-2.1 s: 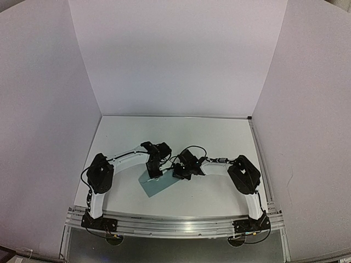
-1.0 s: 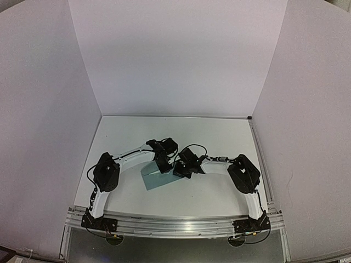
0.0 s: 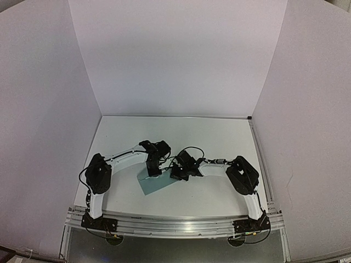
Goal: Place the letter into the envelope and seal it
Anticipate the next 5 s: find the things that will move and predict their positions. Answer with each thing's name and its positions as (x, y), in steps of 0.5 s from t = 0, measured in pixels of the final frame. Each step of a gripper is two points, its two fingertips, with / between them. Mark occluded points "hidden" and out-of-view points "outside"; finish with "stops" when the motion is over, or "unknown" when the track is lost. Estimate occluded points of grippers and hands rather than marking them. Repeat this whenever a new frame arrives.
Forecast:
green and white glue stick: (156, 175) (154, 176) (157, 175) (163, 173) (161, 165) (154, 151) (149, 140) (149, 130) (154, 136) (160, 146) (165, 158)
left gripper: (154, 176)/(159, 175) (152, 177)/(157, 175) (155, 176)/(160, 175) (161, 174)/(165, 172) (160, 166)/(164, 164) (153, 153)/(156, 150) (148, 142)/(147, 138) (149, 133)/(146, 129) (150, 137)/(148, 134) (151, 144)/(150, 142) (151, 154)/(150, 152)
right gripper: (170, 176)/(171, 173) (170, 176)/(171, 173) (172, 175)/(173, 172) (172, 175)/(173, 172) (171, 173)/(172, 171) (168, 165)/(169, 163) (159, 143)/(159, 141) (152, 132)/(153, 129) (155, 136)/(156, 134) (160, 145)/(161, 142) (164, 156)/(165, 154)

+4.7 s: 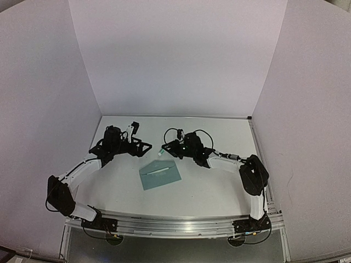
teal envelope: (160, 174) (160, 174) (160, 174) (159, 177) (158, 178) (157, 177) (156, 177) (158, 178) stops
green and white glue stick: (163, 150) (166, 163) (169, 175) stops
left gripper: (152, 147)/(150, 145) (150, 159)/(149, 156) (150, 169)/(149, 167) (154, 175)/(154, 172) (156, 180)/(157, 179) (155, 178)/(156, 176) (147, 170)/(149, 168) (152, 172)/(154, 170) (154, 176)/(155, 174) (156, 177)/(158, 175) (156, 178)/(158, 176)
right gripper: (162, 148)/(163, 146) (165, 161)/(166, 159) (167, 173)/(168, 170) stops

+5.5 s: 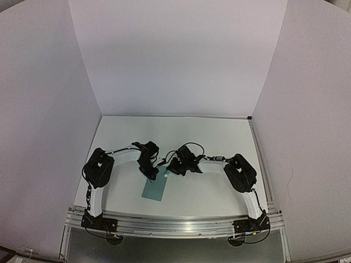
teal envelope: (156, 183) (156, 185) (157, 186) (158, 186) (158, 186) (159, 185) (159, 186) (158, 183) (156, 177) (155, 173) (157, 171)
green and white glue stick: (167, 173) (165, 173) (165, 172) (165, 172) (165, 172) (165, 172) (165, 172) (165, 171) (170, 161) (177, 150) (178, 151)
left gripper: (154, 180)/(156, 179) (153, 184)/(155, 183) (152, 189)/(154, 187) (153, 190)/(155, 189) (154, 189)/(156, 188) (155, 188)/(158, 187) (156, 188)/(159, 187) (154, 187)/(157, 186) (152, 180)/(155, 179) (152, 176)/(155, 174) (155, 172)/(158, 170)
right gripper: (166, 170)/(168, 168) (164, 170)/(165, 168) (163, 169)/(165, 167) (163, 169)/(165, 167) (164, 169)/(165, 167) (164, 169)/(166, 167) (164, 169)/(166, 167) (164, 168)/(166, 166) (169, 158)/(171, 156) (176, 148)/(177, 145) (177, 148)/(178, 146)

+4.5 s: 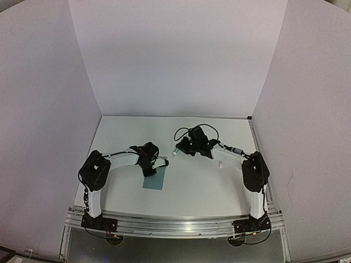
green and white glue stick: (177, 150) (179, 151) (180, 150) (175, 137) (161, 141) stops
left gripper: (152, 175)/(155, 174) (155, 172)/(158, 170) (158, 167)/(160, 165) (158, 150)/(154, 139) (163, 153)/(159, 142) (162, 154)/(159, 141) (161, 154)/(160, 140) (161, 152)/(159, 140) (162, 150)/(159, 142) stops
right gripper: (176, 147)/(177, 145) (177, 148)/(178, 146) (178, 147)/(179, 145) (173, 134)/(174, 131) (160, 138)/(160, 136) (160, 139)/(161, 134) stops

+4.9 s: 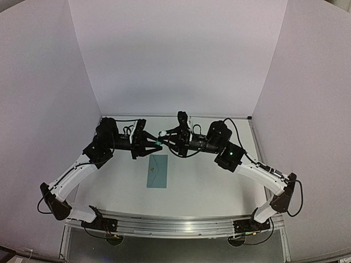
green and white glue stick: (160, 139) (160, 139) (161, 137) (160, 141) (160, 142) (160, 143) (161, 144) (165, 144) (163, 138) (160, 133) (160, 131)
left gripper: (162, 148)/(159, 141) (162, 151)/(159, 142) (163, 149)/(161, 146) (162, 152)/(159, 143) (161, 152)/(158, 143) (161, 153)/(158, 145) (161, 155)/(158, 146) (164, 155)/(162, 147) (164, 148)/(161, 141) (161, 142)/(157, 135) (161, 139)/(156, 133)
right gripper: (158, 139)/(160, 133) (158, 139)/(160, 132) (159, 138)/(161, 131) (159, 141)/(160, 134) (159, 142)/(160, 135) (159, 143)/(160, 136) (160, 147)/(158, 139) (165, 149)/(161, 140) (162, 146)/(160, 132) (158, 139)/(161, 125) (158, 134)/(160, 124)

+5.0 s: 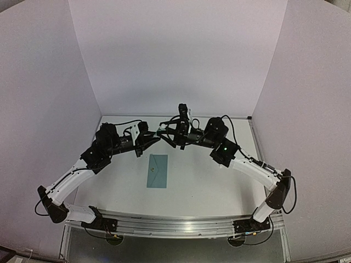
green and white glue stick: (160, 131) (159, 131) (160, 137) (161, 143) (162, 136) (163, 128) (165, 121) (163, 121) (163, 121) (163, 122) (158, 126)
left gripper: (161, 139)/(156, 133) (161, 138)/(156, 133) (161, 148)/(157, 141) (161, 157)/(157, 148) (162, 150)/(157, 139) (163, 142)/(157, 129) (165, 134)/(156, 119) (163, 127)/(158, 119) (163, 125)/(159, 119) (163, 126)/(159, 120) (158, 130)/(155, 124)
right gripper: (158, 134)/(160, 124) (155, 132)/(157, 127) (157, 140)/(156, 134) (158, 148)/(155, 142) (159, 139)/(158, 134) (160, 130)/(161, 125) (161, 120)/(164, 117) (160, 120)/(163, 117) (160, 119)/(163, 116) (158, 123)/(161, 119) (174, 135)/(180, 133)

